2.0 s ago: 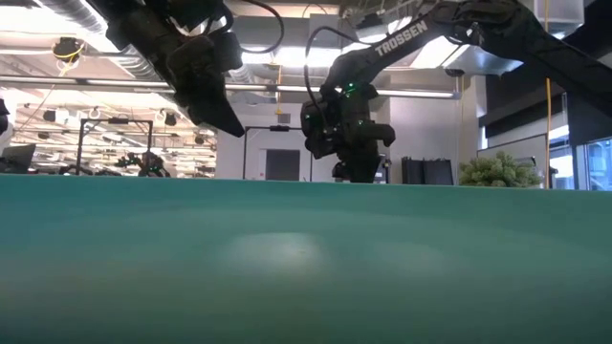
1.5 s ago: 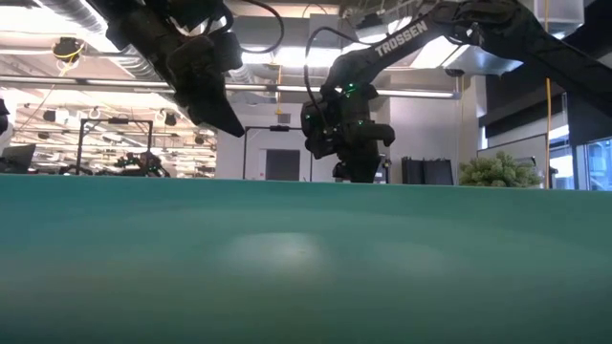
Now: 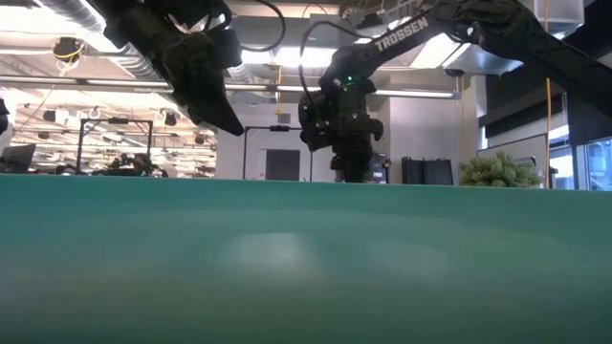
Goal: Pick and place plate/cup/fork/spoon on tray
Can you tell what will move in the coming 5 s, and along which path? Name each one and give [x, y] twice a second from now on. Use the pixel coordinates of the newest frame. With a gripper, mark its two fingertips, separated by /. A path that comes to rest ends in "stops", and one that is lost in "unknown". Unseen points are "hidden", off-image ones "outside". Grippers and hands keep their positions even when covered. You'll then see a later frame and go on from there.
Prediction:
teal plate: [306, 262] [306, 262] [306, 262] [306, 262] [306, 262] [306, 262] [306, 252] [306, 235] [306, 213] [306, 201] [306, 201]
robot's right gripper: [347, 191]/[347, 192] [322, 204]/[322, 204] [305, 203]/[305, 203] [332, 189]/[332, 189] [364, 202]/[364, 202] [363, 229]/[363, 229] [364, 231]/[364, 231] [370, 227]/[370, 227] [371, 224]/[371, 224] [379, 223]/[379, 223] [329, 182]/[329, 182]

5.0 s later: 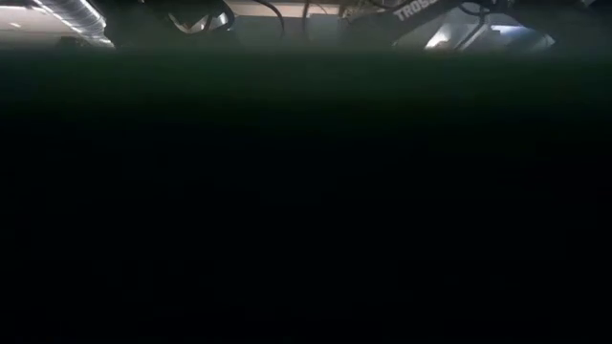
robot's right gripper: [329, 182]/[329, 182] [321, 205]/[321, 205] [339, 225]/[339, 225] [349, 224]/[349, 224] [351, 221]/[351, 221] [356, 213]/[356, 213] [352, 210]/[352, 210] [358, 220]/[358, 220] [344, 209]/[344, 210] [341, 221]/[341, 221] [341, 221]/[341, 221]

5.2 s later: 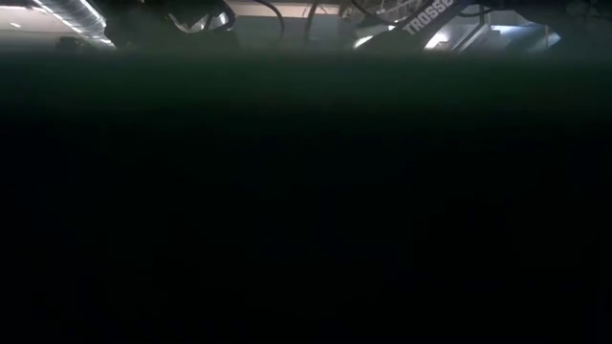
teal plate: [306, 201] [306, 201] [306, 201] [306, 201] [306, 201] [306, 201] [306, 201] [306, 201] [306, 201] [306, 201] [306, 172]
robot's left gripper: [242, 132]/[242, 132] [242, 132]/[242, 132] [242, 132]/[242, 132] [240, 129]/[240, 129] [226, 120]/[226, 120] [200, 115]/[200, 115] [168, 139]/[166, 126] [151, 154]/[155, 141] [138, 178]/[140, 165] [129, 218]/[128, 206] [137, 235]/[137, 224]
robot's right gripper: [347, 228]/[347, 228] [363, 231]/[363, 231] [348, 191]/[348, 191] [351, 149]/[349, 151] [336, 147]/[329, 156] [355, 134]/[349, 146] [339, 65]/[331, 75] outside outside stops

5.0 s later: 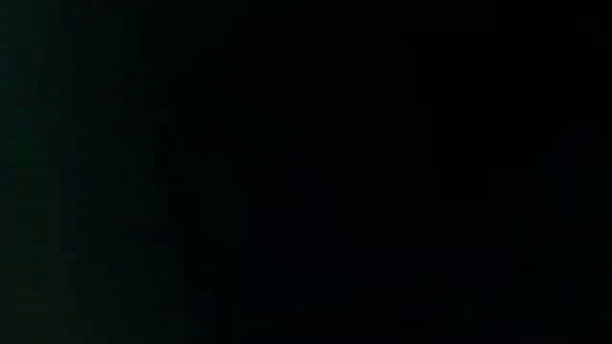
teal plate: [306, 172] [306, 195] [306, 195] [234, 100] [208, 63] [249, 113] [275, 158] [279, 193] [290, 196] stops
robot's left gripper: [137, 235]/[137, 224] [155, 230]/[156, 219] [161, 228]/[162, 220] [168, 221]/[169, 220] [194, 132]/[194, 132] [229, 116]/[229, 116] [238, 151]/[238, 151] [244, 177]/[244, 177] [253, 185]/[253, 185] [252, 185]/[253, 185] [257, 201]/[257, 201]
robot's right gripper: outside outside outside outside outside outside outside [339, 3]/[337, 9] stops

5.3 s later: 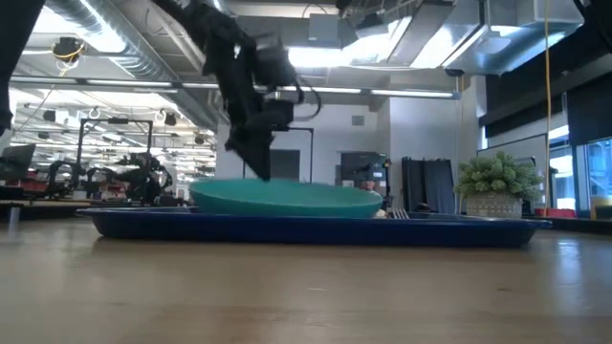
teal plate: [285, 200] [284, 205] [284, 207] [284, 207] [294, 207] [304, 208] stops
robot's left gripper: [266, 177]/[266, 177] [247, 143]/[247, 143] [214, 191]/[214, 191] [231, 197]/[231, 197] [235, 199]/[235, 199] [224, 181]/[224, 181] [164, 95]/[164, 95] outside outside outside outside
robot's right gripper: [340, 4]/[339, 10] [342, 4]/[340, 10] [342, 4]/[340, 10] [342, 5]/[340, 10] [342, 4]/[340, 10] [342, 5]/[340, 10] [343, 5]/[340, 11] [345, 5]/[341, 10] outside stops

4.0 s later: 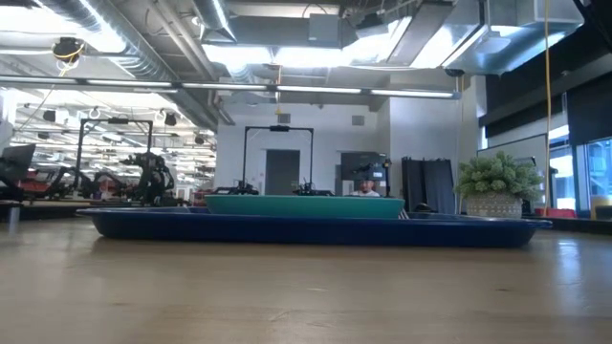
green translucent cup: hidden hidden hidden hidden hidden hidden hidden [23, 43] [131, 92] [191, 134] [206, 161]
robot's left gripper: outside outside outside outside outside outside outside [19, 51]/[19, 51] [165, 72]/[165, 72] [197, 117]/[197, 117] [207, 145]/[207, 144]
robot's right gripper: outside outside outside outside outside outside outside outside [330, 11]/[332, 15] [330, 17]/[334, 20] [330, 17]/[334, 20]

